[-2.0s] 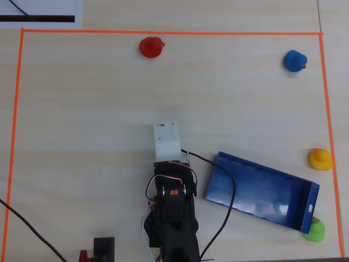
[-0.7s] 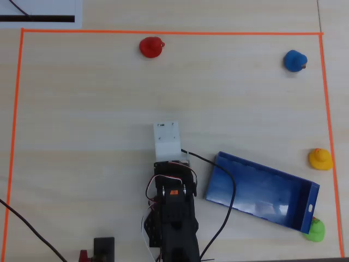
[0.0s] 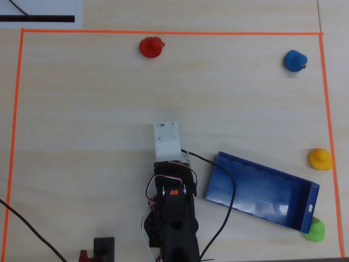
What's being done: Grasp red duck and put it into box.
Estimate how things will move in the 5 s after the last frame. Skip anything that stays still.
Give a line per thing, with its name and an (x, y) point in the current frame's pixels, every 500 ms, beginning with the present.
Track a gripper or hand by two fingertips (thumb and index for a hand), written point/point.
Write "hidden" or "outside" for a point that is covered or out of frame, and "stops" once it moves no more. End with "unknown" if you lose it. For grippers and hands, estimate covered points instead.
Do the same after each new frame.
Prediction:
red rubber duck: (152, 47) (152, 47) (152, 47) (152, 47) (152, 47) (152, 47) (152, 47) (150, 47) (148, 47) (151, 46) (168, 46)
gripper: (171, 164)/(171, 164) (171, 164)/(171, 164) (171, 143)/(170, 143) (160, 89)/(150, 89) (155, 65)/(138, 64) (161, 50)/(143, 46) (167, 44)/(150, 39) (167, 41)/(149, 36) (161, 45)/(143, 40) (161, 44)/(147, 40) (169, 44)/(164, 43)

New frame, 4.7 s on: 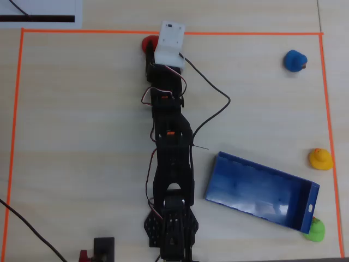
red rubber duck: (153, 46) (177, 45) hidden hidden hidden (267, 188) (263, 188) (272, 189) (273, 189) (268, 185) (266, 183)
human hand: outside outside outside outside outside outside outside outside outside (291, 204)/(303, 195) (271, 193)/(278, 180)
gripper: (163, 42)/(155, 40) (184, 43)/(180, 41) (266, 65)/(263, 61) (300, 191)/(298, 186) (276, 201)/(274, 196) (274, 195)/(272, 191) (276, 200)/(270, 180) (272, 113)/(271, 111) (163, 151)/(163, 151) (169, 164)/(169, 164) (169, 163)/(167, 164)

